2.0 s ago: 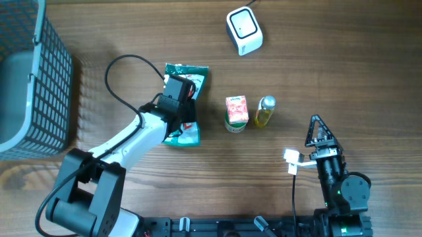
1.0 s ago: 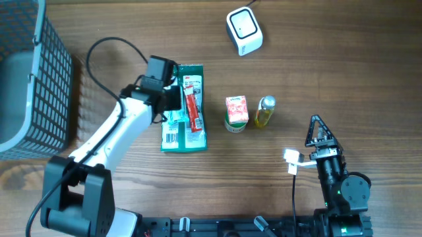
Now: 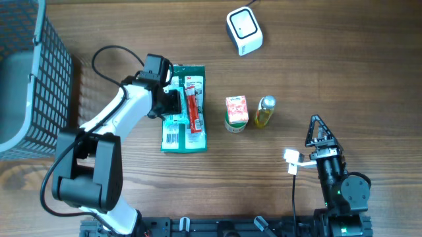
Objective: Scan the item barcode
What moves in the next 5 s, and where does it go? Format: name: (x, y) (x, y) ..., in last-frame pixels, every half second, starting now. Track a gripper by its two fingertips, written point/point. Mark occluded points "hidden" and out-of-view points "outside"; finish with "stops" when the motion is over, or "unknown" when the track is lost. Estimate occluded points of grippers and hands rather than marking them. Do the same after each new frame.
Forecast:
robot's left gripper: (162, 108)/(180, 107) (156, 105)/(187, 103) (174, 112)/(175, 112) (167, 122)/(180, 120) (165, 87)/(182, 86) (170, 101)/(180, 100) (155, 83)/(186, 80) (187, 93)/(188, 93) (177, 100)/(207, 98) (151, 91)/(182, 87) (110, 92)/(140, 81)

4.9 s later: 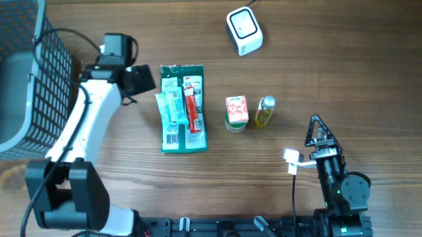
robot's right gripper: (321, 126)/(314, 116) (322, 124)/(315, 115) (312, 124)/(305, 119) (297, 123)/(294, 140) (302, 120)/(321, 120) (304, 119)/(321, 117) (299, 121)/(339, 111) (303, 126)/(339, 116) (304, 127)/(337, 115) (313, 119)/(349, 124) (312, 119)/(347, 124)

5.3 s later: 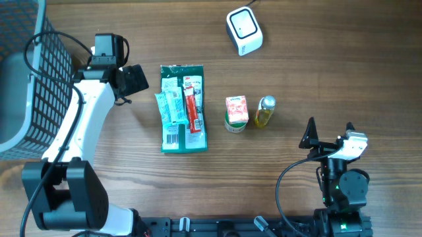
robot's right gripper: (312, 119)/(346, 124) (315, 118)/(350, 123) (313, 119)/(349, 122) (322, 123)/(363, 120) (313, 110)/(354, 107) (294, 121)/(329, 126) (264, 105)/(298, 112) (251, 104)/(282, 110) (260, 106)/(273, 109) (259, 105)/(281, 109) (263, 106)/(276, 108)

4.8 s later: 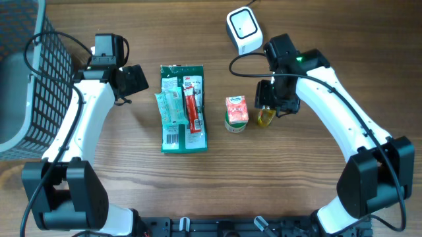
yellow bottle with silver cap: (267, 111) (274, 105) (256, 107) (250, 103) (256, 97) (258, 101) (289, 98) hidden (254, 13) (251, 12) (250, 12)
robot's right gripper: (259, 105)/(280, 108) (269, 100)/(282, 102) (262, 105)/(270, 104) (264, 96)/(268, 96) (273, 92)/(275, 94) (267, 96)/(268, 96) (298, 90)/(310, 93) (287, 35)/(301, 35) (244, 15)/(256, 10) (238, 15)/(246, 8) (237, 15)/(245, 8)

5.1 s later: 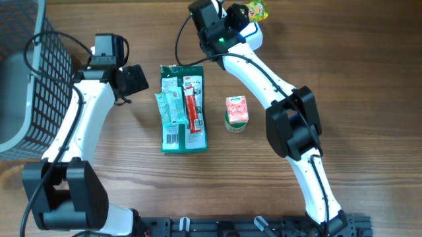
yellow bottle with silver cap: (250, 12) (292, 38) (333, 64) (375, 90) (370, 99) (373, 99) (381, 91) stops
robot's right gripper: (237, 16)/(245, 9) (251, 18)/(259, 11) (366, 27)/(383, 30) (379, 77)/(391, 85) (373, 86)/(385, 95) (376, 88)/(386, 95) (385, 78)/(396, 84) (379, 78)/(400, 89) (375, 83)/(398, 95) (345, 68)/(367, 77) (246, 99)/(261, 97)

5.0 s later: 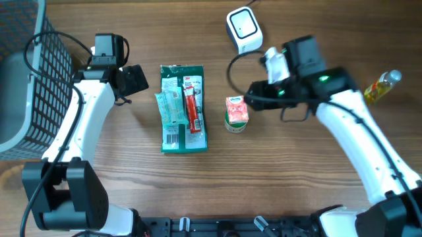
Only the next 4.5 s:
pink tissue pack: (237, 109) (237, 109) (237, 109) (237, 110) (238, 104) (240, 101) (244, 106) (245, 107) (249, 98) (255, 84)
robot's right gripper: (246, 99)/(261, 97) (245, 111)/(251, 110) (242, 109)/(247, 109) (243, 112)/(248, 112) (242, 101)/(242, 101) (249, 101)/(249, 101) (257, 106)/(257, 106) (257, 107)/(257, 107) (256, 104)/(256, 104) (283, 77)/(283, 77)

